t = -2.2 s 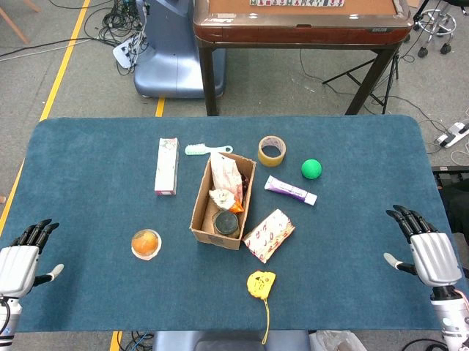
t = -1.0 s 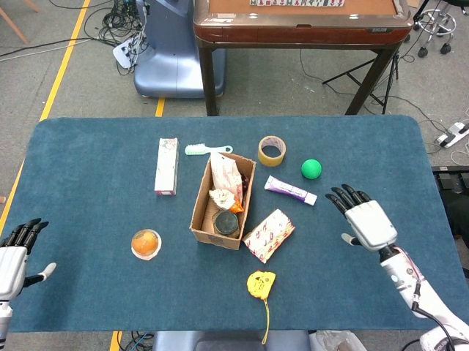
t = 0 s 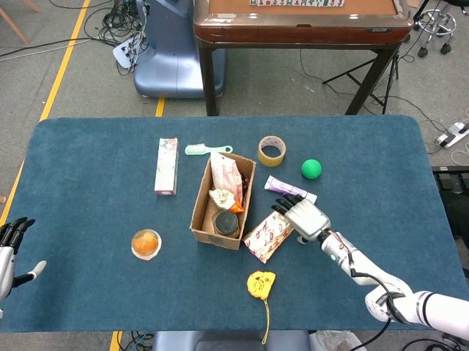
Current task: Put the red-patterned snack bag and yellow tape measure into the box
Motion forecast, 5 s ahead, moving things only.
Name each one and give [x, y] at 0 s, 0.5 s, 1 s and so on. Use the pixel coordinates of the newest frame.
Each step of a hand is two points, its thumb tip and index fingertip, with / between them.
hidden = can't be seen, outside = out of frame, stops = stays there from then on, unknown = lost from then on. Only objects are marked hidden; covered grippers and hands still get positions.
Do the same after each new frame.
red-patterned snack bag: [269, 235] [269, 235] [269, 236] [269, 237] [271, 235] [279, 233] [265, 212] [244, 197] [231, 196] stops
left robot hand: [45, 262]/[35, 220] [37, 263]/[26, 222] [28, 263]/[15, 223] [24, 263]/[10, 223] [24, 263]/[9, 223] [27, 263]/[13, 223] stops
right robot hand: [298, 239]/[272, 207] [290, 239]/[264, 208] [285, 239]/[259, 209] [284, 237]/[261, 210] [285, 234]/[268, 211] [299, 231]/[280, 204] [289, 212]/[270, 182] [267, 196]/[249, 167] [249, 196]/[230, 166] [246, 199]/[217, 160] [272, 203]/[243, 161]

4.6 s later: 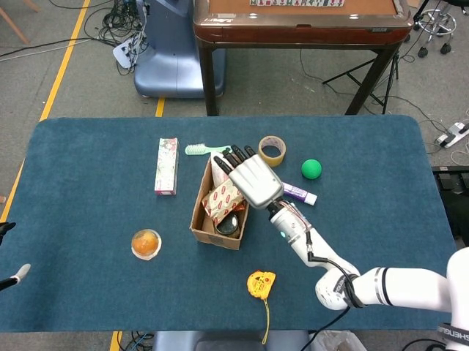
left robot hand: [29, 265]/[16, 223] [28, 263]/[14, 223] [26, 263]/[11, 222] [23, 263]/[8, 222] [20, 264]/[4, 224] [15, 266]/[0, 225] [11, 266]/[0, 225] [9, 266]/[0, 225] stops
right robot hand: [246, 200]/[214, 157] [281, 204]/[254, 162] [288, 252]/[256, 224] [288, 282]/[257, 258] [289, 290]/[256, 268] [278, 291]/[247, 271] [274, 290]/[241, 271] [269, 291]/[238, 273] [267, 292]/[239, 275] [266, 292]/[241, 276] [266, 290]/[242, 271]

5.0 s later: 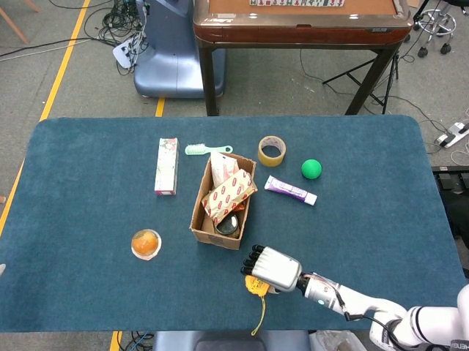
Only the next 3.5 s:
yellow tape measure: [259, 282] [249, 263] [238, 230] [227, 210] [215, 205] [213, 207] stops
left robot hand: [5, 265]/[0, 224] [4, 265]/[0, 224] [5, 266]/[0, 226] [5, 266]/[0, 226] [5, 266]/[0, 226] [6, 267]/[0, 227] [15, 266]/[0, 227] [35, 266]/[26, 228]
right robot hand: [266, 290]/[242, 271] [258, 272]/[234, 252] [248, 241]/[224, 217] [237, 220]/[214, 194] [230, 215]/[203, 186] [232, 214]/[202, 183] [290, 213]/[267, 176] [359, 243]/[347, 200]

